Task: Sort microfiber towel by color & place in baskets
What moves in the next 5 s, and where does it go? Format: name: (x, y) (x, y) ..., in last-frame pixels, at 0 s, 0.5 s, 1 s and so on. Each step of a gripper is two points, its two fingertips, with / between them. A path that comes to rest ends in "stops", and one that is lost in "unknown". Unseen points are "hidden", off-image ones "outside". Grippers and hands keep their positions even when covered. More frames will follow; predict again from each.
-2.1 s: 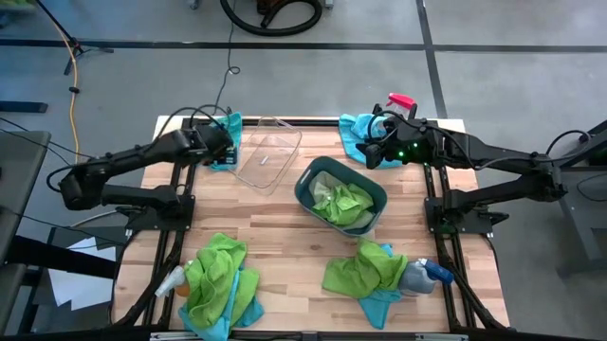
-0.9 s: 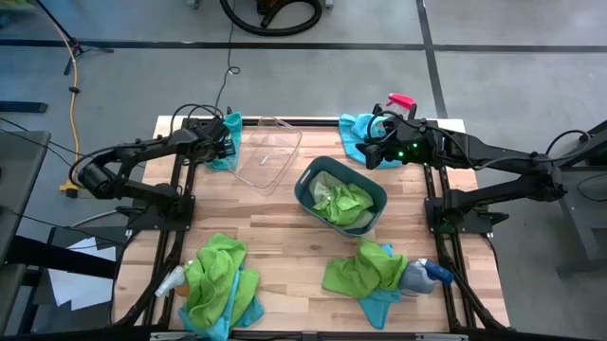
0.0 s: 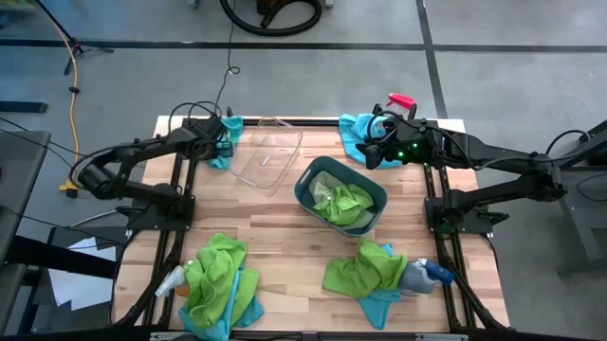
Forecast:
teal microfiber towel: (223, 141) (208, 102) (226, 92) (266, 120) (264, 130) (269, 152) (273, 163) stops
robot's left gripper: (210, 153)/(210, 153) (201, 110)/(201, 110) (208, 76)/(208, 76) (252, 117)/(252, 117) (260, 116)/(260, 116) (261, 133)/(261, 133) (270, 154)/(270, 154) (267, 155)/(267, 155) (267, 161)/(266, 163) (268, 155)/(264, 163) (268, 147)/(265, 158)

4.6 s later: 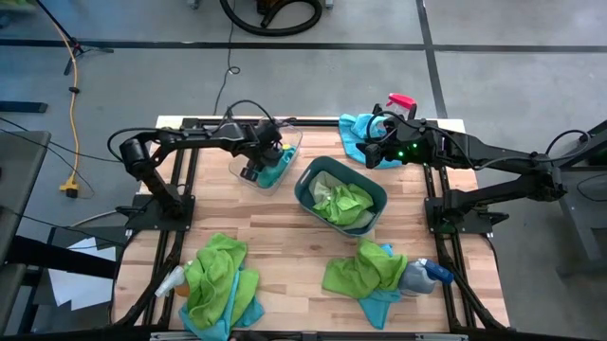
light blue microfiber towel: (368, 141) (368, 141) (368, 141) (368, 141) (368, 141) (368, 141) (369, 141) (368, 141) (365, 138) (337, 119) (315, 148)
robot's left gripper: (268, 155)/(264, 164) (269, 139)/(267, 151) (266, 106)/(269, 118) (264, 111)/(267, 123) (239, 115)/(243, 124) (235, 120)/(239, 129) (234, 121)/(238, 130) (234, 121)/(238, 130) (234, 120)/(237, 129) (236, 104)/(240, 113) (281, 117)/(283, 131)
robot's right gripper: (356, 145)/(365, 141) (356, 145)/(365, 141) (356, 144)/(364, 141) (355, 144)/(363, 140) (348, 145)/(358, 144) (366, 149)/(377, 153) (367, 149)/(377, 153) (368, 157)/(372, 157) (365, 148)/(365, 148) (348, 116)/(348, 116) (327, 143)/(327, 143)

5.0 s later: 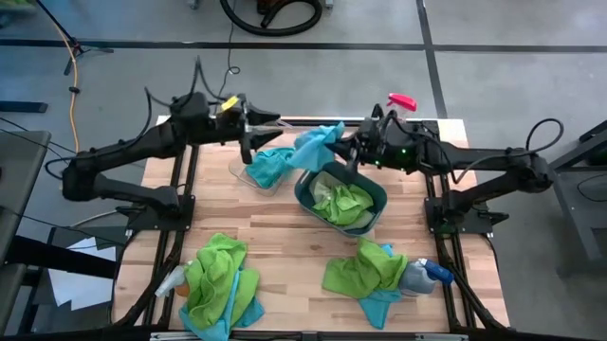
light blue microfiber towel: (315, 148) (312, 172) (312, 185) (312, 187) (311, 185) (311, 183) (308, 179) (296, 168) (284, 156) (276, 152) (272, 161)
robot's left gripper: (281, 117)/(283, 131) (304, 143)/(299, 161) (315, 159)/(309, 175) (313, 170)/(303, 183) (320, 191)/(307, 203) (319, 184)/(318, 186) (312, 167)/(312, 168) (276, 132)/(276, 132) (270, 137)/(270, 137) (269, 136)/(269, 136) (280, 163)/(280, 163)
robot's right gripper: (327, 143)/(327, 143) (323, 169)/(323, 169) (324, 180)/(324, 180) (324, 175)/(324, 175) (319, 173)/(319, 173) (319, 174)/(319, 172) (329, 163)/(330, 153) (354, 152)/(360, 135) (354, 149)/(361, 133) (341, 154)/(349, 140) (336, 157)/(344, 143)

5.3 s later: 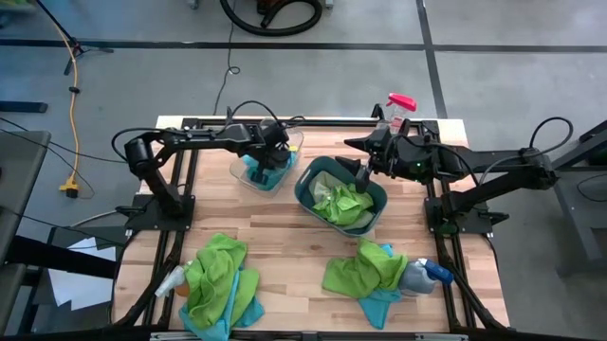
robot's left gripper: (275, 163)/(275, 163) (267, 164)/(267, 165) (268, 158)/(267, 169) (266, 151)/(265, 167) (269, 139)/(273, 155) (271, 148)/(278, 166) (295, 196)/(292, 217) (294, 187)/(293, 208) (292, 176)/(295, 196) stops
robot's right gripper: (336, 158)/(344, 143) (336, 159)/(345, 144) (336, 159)/(345, 144) (337, 159)/(345, 144) (337, 159)/(345, 143) (335, 171)/(338, 154) (336, 191)/(335, 174) (337, 199)/(335, 183) (363, 256)/(362, 243) (370, 268)/(372, 251) (375, 263)/(375, 260)

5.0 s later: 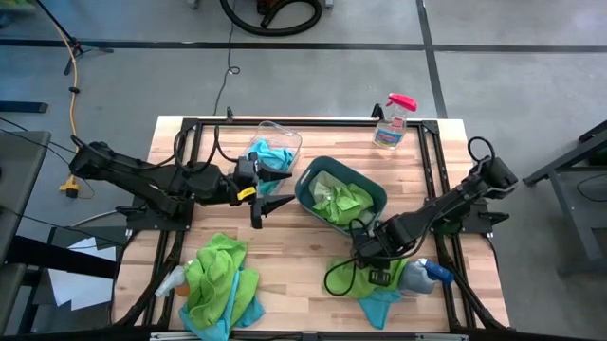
green microfiber towel: (364, 271) (347, 246) (321, 211) (304, 208) (302, 203) (290, 189) (270, 165) (309, 153) (343, 168) (346, 185) (339, 194)
robot's left gripper: (292, 176)/(295, 197) (284, 161)/(289, 182) (284, 168)/(288, 192) (304, 178)/(307, 201) (316, 189)/(317, 208) (294, 179)/(294, 179) (263, 152)/(263, 152) (311, 145)/(311, 145) (352, 154)/(352, 154) (347, 196)/(347, 196) (335, 192)/(335, 192)
robot's right gripper: (375, 263)/(375, 260) (359, 235)/(359, 235) (329, 190)/(329, 190) (304, 187)/(304, 187) (303, 185)/(303, 185) (308, 178)/(307, 167) (351, 173)/(353, 154) (380, 149)/(386, 132) (383, 145)/(391, 129) stops

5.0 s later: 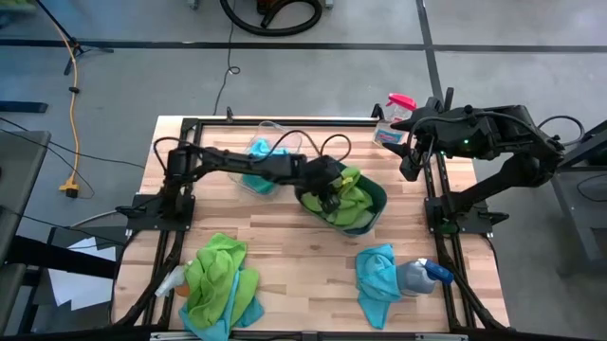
robot's left gripper: (335, 192)/(335, 192) (330, 201)/(330, 202) (330, 202)/(334, 210) (333, 188)/(338, 200) (325, 170)/(330, 184) (303, 159)/(308, 174) (281, 159)/(286, 172) (281, 158)/(286, 172) (279, 158)/(283, 172) (274, 179)/(274, 197) (273, 180)/(273, 198)
robot's right gripper: (383, 144)/(390, 128) (382, 142)/(390, 126) (382, 142)/(390, 126) (382, 142)/(390, 126) (386, 154)/(393, 138) (344, 204)/(347, 190) (319, 193)/(326, 182) (321, 208)/(328, 198) (317, 190)/(324, 179) (319, 198)/(320, 184) (320, 201)/(317, 185)

